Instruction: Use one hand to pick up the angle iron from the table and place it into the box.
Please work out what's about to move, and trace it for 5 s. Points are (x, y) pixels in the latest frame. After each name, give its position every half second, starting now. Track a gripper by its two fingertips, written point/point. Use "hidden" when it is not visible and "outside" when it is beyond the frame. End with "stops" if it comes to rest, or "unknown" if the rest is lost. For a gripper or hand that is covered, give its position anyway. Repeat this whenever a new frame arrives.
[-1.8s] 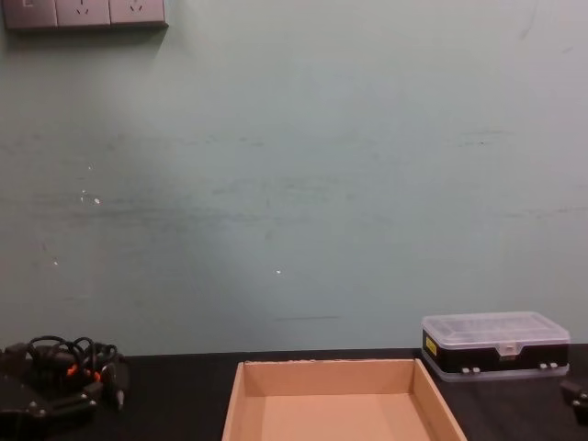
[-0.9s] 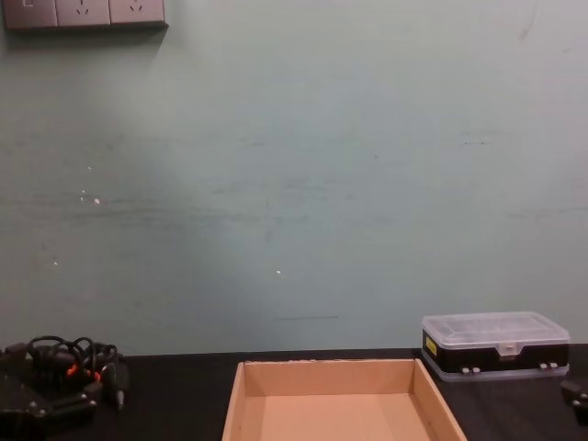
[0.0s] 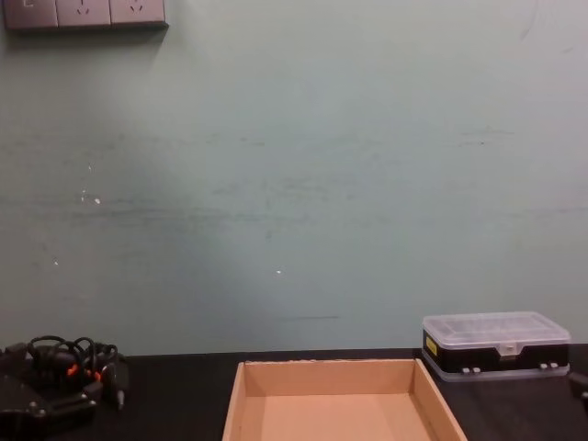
robot's right gripper: (578, 385)/outside outside outside outside outside outside outside outside outside outside outside

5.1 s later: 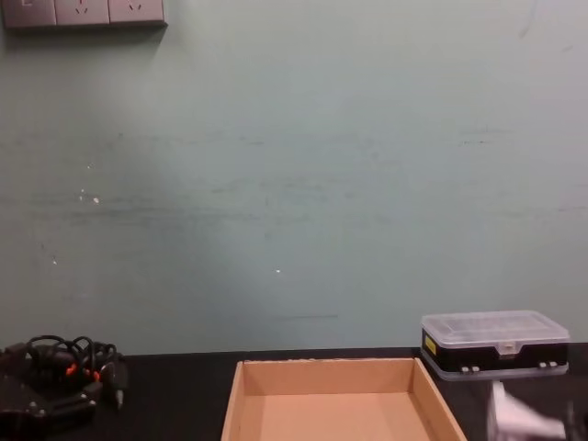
silver angle bracket: (522, 424) (452, 342) (390, 352) (375, 375) (368, 395) (373, 411) (375, 411) (375, 406) (378, 394) (377, 401) (379, 410)
robot's right gripper: outside (461, 349)/(462, 346) (398, 358)/(400, 355) (369, 379)/(371, 377) (372, 402)/(374, 399) (376, 419)/(378, 416) (379, 419)/(381, 416) (377, 417)/(379, 414) (379, 399)/(381, 396) (379, 408)/(382, 405) (382, 420)/(385, 417)

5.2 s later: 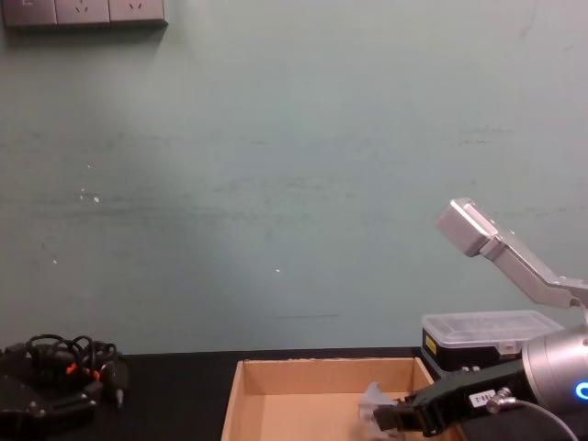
silver angle bracket: (380, 413) (365, 420) (350, 426) stops
robot's right gripper: (380, 420)/(385, 416) (367, 428)/(388, 409) (360, 435)/(397, 403) (373, 411)/(407, 377) outside outside outside outside outside outside outside

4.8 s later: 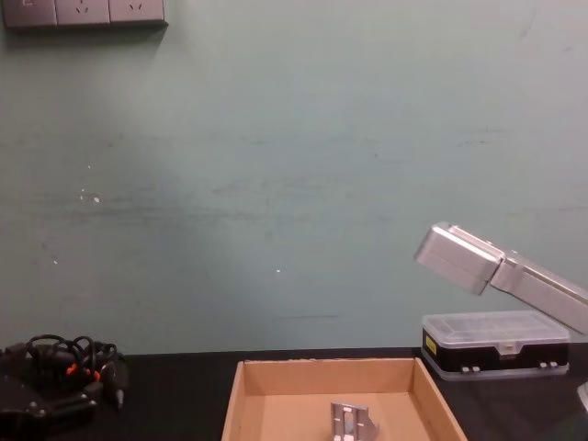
silver angle bracket: hidden (406, 439) (419, 400) (402, 388) (395, 390) (394, 401) (397, 409) stops
robot's right gripper: outside outside (428, 379)/(432, 376) (414, 357)/(418, 354) (397, 375)/(401, 372) (399, 382)/(404, 378) (390, 387)/(407, 374) (378, 396)/(417, 366) (375, 395)/(421, 359) (382, 394)/(426, 352) (367, 435)/(404, 373)

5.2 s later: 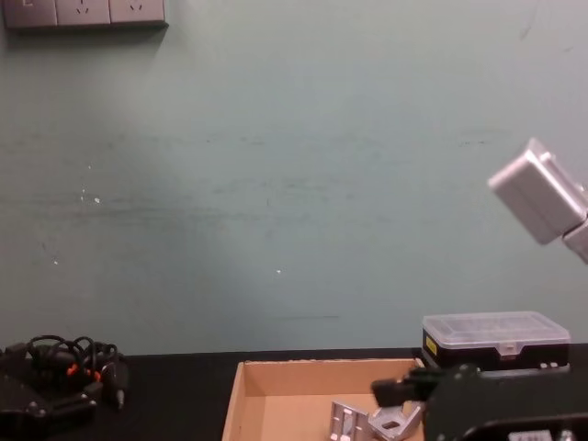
robot's right gripper: outside/(376, 397) outside outside outside outside outside outside outside outside outside outside

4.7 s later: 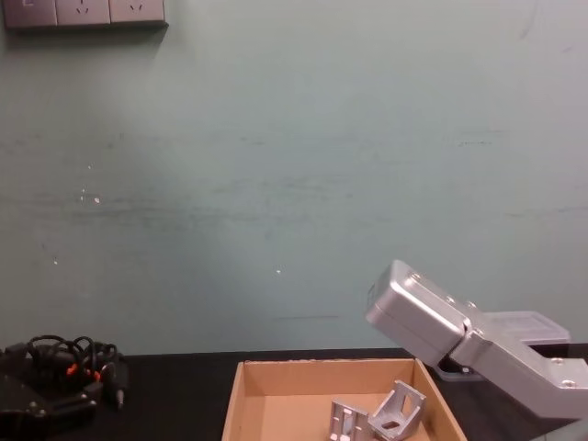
silver angle bracket: hidden hidden (298, 427) (301, 393) (305, 405) (303, 415) (288, 427) (277, 434) (274, 434) stops
robot's right gripper: outside outside outside (330, 374)/(333, 371) (332, 398)/(335, 395) (326, 411)/(328, 407) (323, 413)/(329, 404) (312, 425)/(334, 395) (308, 432)/(342, 385) (350, 390)/(394, 345) (440, 391)/(504, 352)

